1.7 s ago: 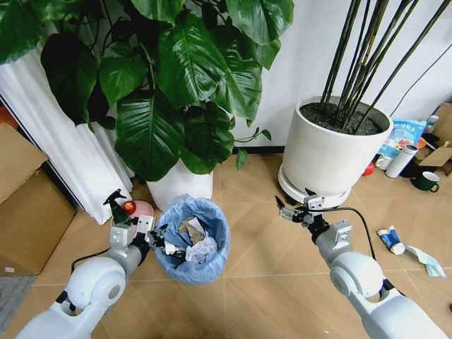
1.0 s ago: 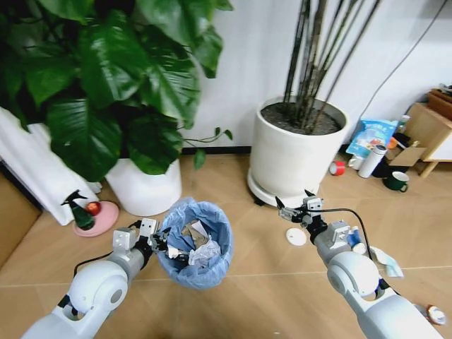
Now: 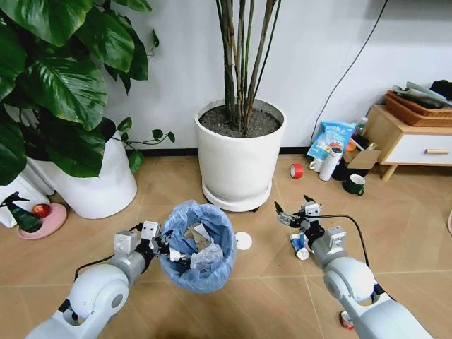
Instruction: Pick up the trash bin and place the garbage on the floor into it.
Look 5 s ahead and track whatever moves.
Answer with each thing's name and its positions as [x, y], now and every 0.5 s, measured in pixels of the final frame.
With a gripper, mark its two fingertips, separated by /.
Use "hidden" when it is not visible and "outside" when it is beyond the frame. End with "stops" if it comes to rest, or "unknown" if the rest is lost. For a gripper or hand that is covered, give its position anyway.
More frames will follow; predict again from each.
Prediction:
trash bin with blue liner: [198, 246] [197, 246] [196, 245] [197, 246] [198, 246] [196, 245] [197, 244] [197, 244] [201, 241] [208, 232] [215, 224]
blue and white crushed container: [299, 246] [302, 254] [304, 260] [304, 260] [304, 260] [303, 259] [300, 249] [291, 205] [275, 185] [247, 202] [220, 218]
white cup lid: [242, 241] [243, 249] [244, 255] stops
crushed red soda can: [355, 321] hidden hidden hidden hidden hidden hidden hidden [367, 338] hidden hidden
robot's left gripper: [171, 232]/[171, 232] [171, 233]/[171, 233] [168, 231]/[168, 231] [170, 231]/[170, 231] [170, 232]/[170, 232] [169, 229]/[169, 229] [169, 230]/[169, 230] [168, 231]/[168, 231] [177, 227]/[177, 227] [186, 213]/[186, 213] [191, 208]/[191, 208]
robot's right gripper: [302, 195]/[277, 201] [299, 216]/[277, 224] [289, 246]/[270, 254] [320, 242]/[298, 244] [315, 252]/[298, 251] [304, 257]/[299, 256] [307, 248]/[307, 248] [316, 197]/[316, 197] [256, 174]/[256, 174] [219, 181]/[219, 181] [220, 194]/[213, 200]

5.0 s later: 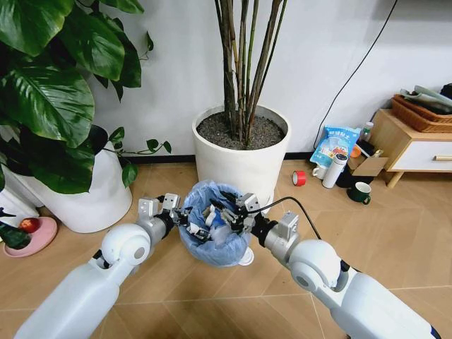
trash bin with blue liner: [215, 224] [208, 224] [202, 224] stops
blue and white crushed container: [220, 218] [215, 218] [211, 217] stops
robot's left gripper: [191, 208]/[191, 208] [176, 212]/[176, 212] [173, 211]/[173, 211] [173, 209]/[174, 209] stops
robot's right gripper: [220, 194]/[213, 200] [262, 173]/[240, 182] [282, 227]/[262, 233] [251, 248]/[233, 253] [251, 245]/[233, 249] [251, 248]/[233, 252] [250, 250]/[234, 255] [250, 253]/[232, 258] [251, 255]/[233, 260] [249, 256]/[236, 260] [247, 258]/[237, 260]

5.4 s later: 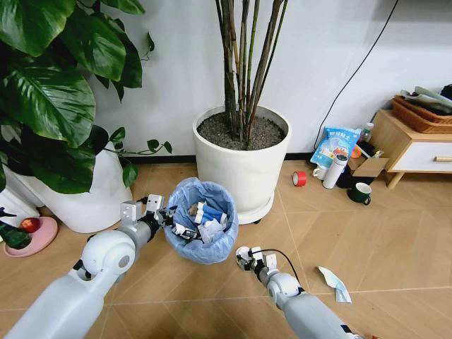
trash bin with blue liner: [201, 222] [202, 222] [206, 227] [211, 231] [216, 232] stops
blue and white crushed container: [211, 215] [212, 215] [216, 221] [221, 225] [225, 225] stops
white cup lid: [245, 256] [251, 246] [268, 206] [274, 173] [238, 178] [219, 208] [217, 229] [216, 240] stops
robot's left gripper: [175, 207]/[176, 207] [176, 208]/[176, 208] [179, 212]/[179, 212] [186, 217]/[186, 217] [192, 216]/[192, 216] stops
robot's right gripper: [248, 256]/[238, 259] [255, 243]/[244, 246] [284, 199]/[273, 200] [281, 166]/[268, 171] [235, 184]/[221, 192] [230, 197]/[209, 211] [245, 187]/[220, 201] [313, 197]/[286, 202] [349, 255]/[323, 251] [348, 284]/[324, 275] [337, 283]/[321, 276]

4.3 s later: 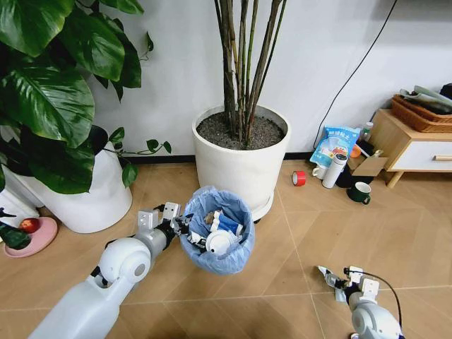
light blue face mask: [335, 283] [329, 282] [324, 281] [321, 274] [315, 230] [293, 176] [256, 163] [218, 175] [216, 195] [221, 225] [218, 230]
robot's right gripper: [353, 279]/[328, 271] [342, 283]/[321, 275] [329, 282]/[321, 279] [325, 279]/[324, 279] [326, 225]/[326, 225] [300, 175]/[300, 175] [259, 159]/[258, 159] [226, 175]/[226, 175] [224, 194]/[221, 196] [235, 191]/[219, 201] [278, 175]/[252, 187]

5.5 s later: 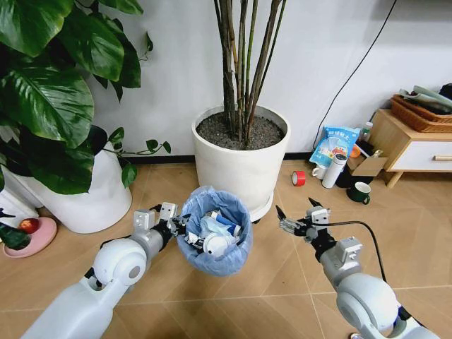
crushed red soda can: [367, 338] [366, 338] [360, 335] [344, 327] [328, 319] [322, 316] stops
robot's right gripper: [309, 200]/[281, 207] [312, 202]/[283, 209] [310, 206]/[282, 213] [310, 208]/[281, 216] [311, 210]/[282, 218] [335, 224]/[305, 230] [361, 252]/[335, 263] [353, 289]/[334, 308] [350, 310]/[336, 332] [340, 308]/[325, 328] [331, 303]/[316, 321]

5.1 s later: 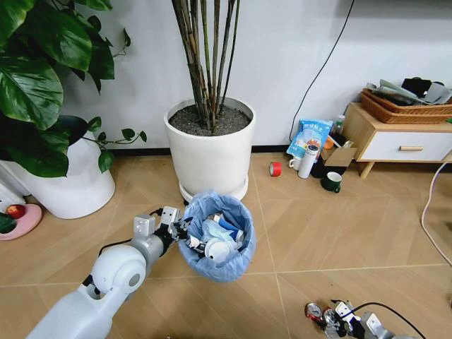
trash bin with blue liner: [217, 237] [216, 236] [216, 236] [221, 235] [228, 235] [236, 229] [239, 224] [226, 226] [209, 230] [203, 231] [195, 232]
blue and white crushed container: [228, 227] [227, 227] [227, 227] [232, 227] [238, 227] [247, 220] [249, 216] [237, 219] [221, 224] [216, 226] [208, 228]
white cup lid: [217, 250] [216, 249] [216, 250] [221, 249] [227, 247] [236, 240] [238, 236] [226, 238] [210, 242] [204, 244] [197, 247]
light blue face mask: [219, 232] [218, 232] [218, 232] [223, 232] [229, 232] [238, 225] [240, 221] [227, 225] [209, 229] [204, 231] [196, 233]
crushed red soda can: [321, 314] [320, 313] [321, 299] [304, 249] [281, 191] [260, 179] [244, 199] [228, 210] [212, 214] [206, 215] [198, 217]
robot's left gripper: [191, 219]/[191, 219] [190, 218]/[190, 218] [190, 218]/[190, 218] [191, 221]/[191, 221] [197, 221]/[197, 221] [215, 206]/[215, 206] [214, 206]/[214, 206] [204, 209]/[204, 209] [185, 214]/[185, 214] [174, 215]/[174, 215] [168, 219]/[168, 219]
robot's right gripper: [330, 303]/[316, 321] [324, 311]/[316, 320] [325, 306]/[317, 314] [329, 226]/[318, 232] [293, 166]/[281, 176] [265, 180]/[254, 190] [255, 182]/[237, 199] [280, 167]/[254, 181] [324, 182]/[293, 190] [338, 197]/[304, 203] [340, 198]/[306, 203]

